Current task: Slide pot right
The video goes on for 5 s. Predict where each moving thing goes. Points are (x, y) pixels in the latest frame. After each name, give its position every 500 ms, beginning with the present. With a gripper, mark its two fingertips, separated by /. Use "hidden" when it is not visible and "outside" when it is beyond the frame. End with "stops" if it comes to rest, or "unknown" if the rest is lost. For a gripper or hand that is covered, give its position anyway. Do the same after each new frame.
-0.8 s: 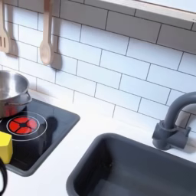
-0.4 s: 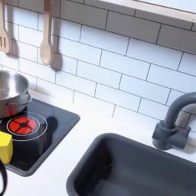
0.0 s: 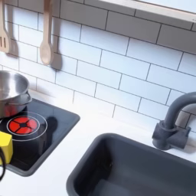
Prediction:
gripper: outside outside outside outside outside/(2, 105) outside/(3, 93) outside/(3, 87) outside/(7, 81) outside/(9, 83) outside/(11, 86) outside/(11, 89)

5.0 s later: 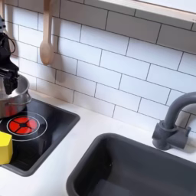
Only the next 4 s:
stainless steel pot: (3, 94) (3, 94) (5, 96) (11, 100) (17, 103) (23, 107) (32, 110) (42, 115) (47, 118)
gripper: outside/(11, 89) outside/(11, 95) outside/(14, 101) (5, 100)/(23, 107) (14, 101)/(32, 108) (22, 104)/(40, 111) (35, 109)/(53, 117) (45, 112)/(63, 121) (51, 115)/(70, 125)

